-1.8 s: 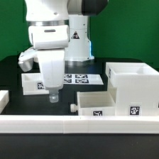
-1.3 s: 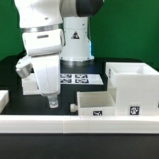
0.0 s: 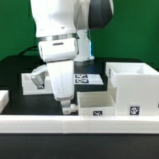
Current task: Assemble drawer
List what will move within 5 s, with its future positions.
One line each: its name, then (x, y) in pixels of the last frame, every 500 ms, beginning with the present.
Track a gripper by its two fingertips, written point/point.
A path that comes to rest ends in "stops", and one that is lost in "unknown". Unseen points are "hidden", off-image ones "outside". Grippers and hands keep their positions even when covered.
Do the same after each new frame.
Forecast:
white drawer with knob: (96, 105) (99, 105) (105, 105) (109, 105) (119, 105) (124, 105) stops
gripper: (66, 112)/(65, 103) (72, 112)/(70, 103) (83, 113)/(80, 104) (87, 113)/(84, 104) (100, 113)/(95, 104) (104, 113)/(98, 104) (68, 105)/(68, 98) (44, 83)/(51, 80) (41, 80)/(49, 78) (41, 76)/(60, 75) (42, 75)/(64, 74)

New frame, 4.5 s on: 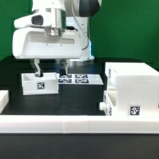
white drawer with knob: (40, 83) (40, 83) (40, 83) (40, 83) (40, 83) (40, 83) (40, 83) (40, 83) (42, 83) (45, 83) (50, 82)
gripper: (41, 76)/(60, 75) (42, 75)/(64, 74) (49, 71)/(71, 69) (54, 72)/(75, 68) (41, 73)/(62, 71) (42, 73)/(64, 71) (42, 75)/(63, 74) (44, 82)/(64, 81) (47, 84)/(62, 83) (55, 84)/(56, 83) (68, 78)/(70, 78)

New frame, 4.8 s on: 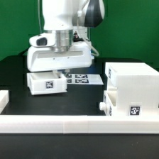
white drawer with knob: (47, 83) (55, 81) (62, 80) (70, 79) (77, 81) (83, 82) (84, 84) (90, 88) (91, 89) (93, 89) (95, 89)
gripper: (62, 81)/(64, 81) (74, 77)/(75, 77) (74, 77)/(76, 77) (75, 77)/(76, 76) (74, 78)/(74, 78) (75, 80)/(75, 79) (76, 81)/(76, 80) (80, 85)/(80, 85) (80, 86)/(80, 85) (84, 86)/(84, 85) (84, 86)/(84, 85)

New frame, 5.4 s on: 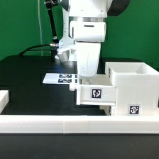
gripper: (84, 86)/(84, 85) (83, 86)/(83, 85) (84, 86)/(84, 86) (84, 86)/(84, 86) (83, 87)/(83, 86) (83, 87)/(83, 86) (85, 87)/(85, 86) (85, 88)/(84, 84) (85, 77)/(83, 71) (64, 71)/(62, 65) (54, 77)/(53, 70)

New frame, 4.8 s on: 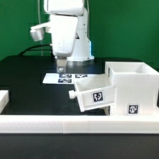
white drawer with knob: (96, 92) (96, 92) (96, 92) (96, 92) (97, 92) (101, 90) (106, 90) (106, 90) (112, 90) (119, 90) (125, 89)
gripper: (59, 72)/(58, 66) (55, 84)/(55, 75) (61, 95)/(60, 86) (64, 96)/(63, 89) (70, 100)/(69, 92) (79, 99)/(79, 91) (83, 99)/(81, 91) (82, 101)/(78, 93) (89, 102)/(85, 94) (100, 103)/(95, 94) (102, 103)/(96, 94)

